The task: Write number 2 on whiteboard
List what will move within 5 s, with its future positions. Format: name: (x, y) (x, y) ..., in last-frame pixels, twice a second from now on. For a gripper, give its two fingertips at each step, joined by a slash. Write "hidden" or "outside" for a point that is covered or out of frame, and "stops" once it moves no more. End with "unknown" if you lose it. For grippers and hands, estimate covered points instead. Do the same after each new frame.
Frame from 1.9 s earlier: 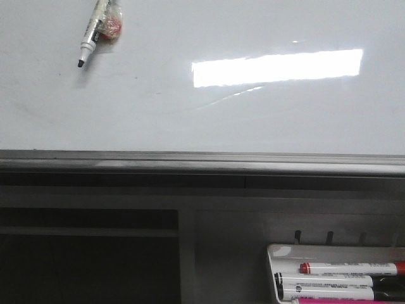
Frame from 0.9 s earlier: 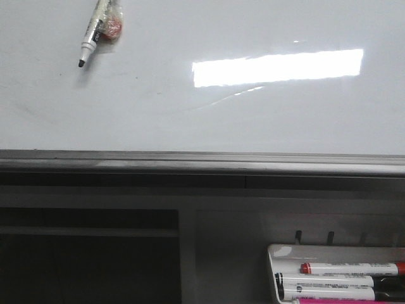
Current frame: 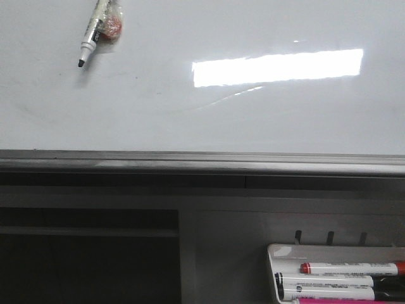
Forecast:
black marker with taped red magnet: (97, 22) (97, 21) (98, 21) hidden hidden hidden hidden hidden hidden (208, 18) (243, 12)
left gripper: outside (27, 11)/(72, 5) (80, 55)/(113, 55) outside outside outside outside outside outside outside outside
right gripper: outside outside outside outside outside outside outside outside outside (209, 26)/(207, 14) (248, 16)/(246, 10)

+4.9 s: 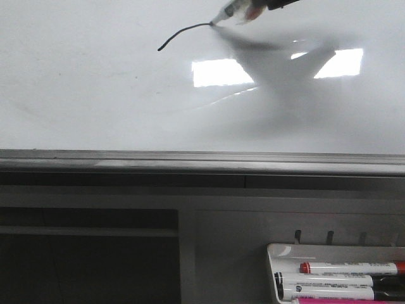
black marker with taped red magnet: (249, 1) (218, 56) (223, 83) (295, 63) (352, 48) hidden hidden hidden hidden (82, 1) (97, 13)
left gripper: outside outside outside outside outside outside outside outside outside (105, 6)/(123, 5) (104, 36)/(122, 34)
right gripper: (255, 5)/(252, 0) (222, 62)/(219, 51) (227, 88)/(224, 74) (306, 66)/(302, 52) (366, 50)/(363, 36) outside outside outside outside outside outside

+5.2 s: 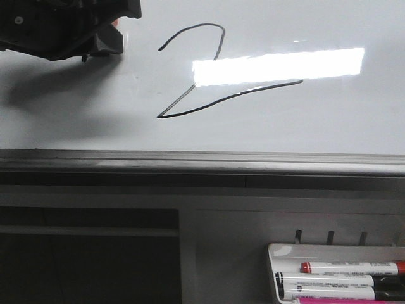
black marker with taped red magnet: (104, 19) (105, 19) (106, 19) (109, 42) (112, 46) stops
left gripper: (103, 51)/(121, 48) (104, 51)/(122, 48) (104, 51)/(123, 48) (101, 50)/(133, 47) (94, 50)/(140, 42) (85, 49)/(137, 37) outside outside outside outside outside

